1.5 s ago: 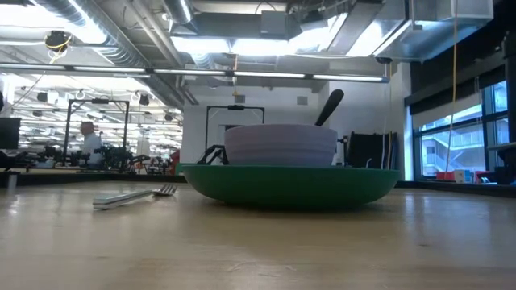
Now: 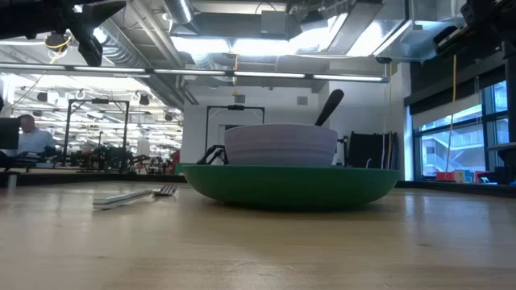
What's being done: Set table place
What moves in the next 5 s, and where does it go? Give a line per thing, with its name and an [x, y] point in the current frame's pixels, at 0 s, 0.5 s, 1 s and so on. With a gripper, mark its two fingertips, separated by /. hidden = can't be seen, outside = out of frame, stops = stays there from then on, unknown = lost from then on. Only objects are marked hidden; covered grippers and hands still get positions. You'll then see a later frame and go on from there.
robot's left gripper: [124, 1]/outside [125, 7]/[123, 2] [127, 24]/[127, 22] [129, 36]/[129, 36] [130, 52]/[128, 47] [130, 61]/[128, 54] stops
robot's right gripper: outside outside outside outside/[447, 3] [446, 40]/[440, 47] [444, 69]/[439, 76] stops

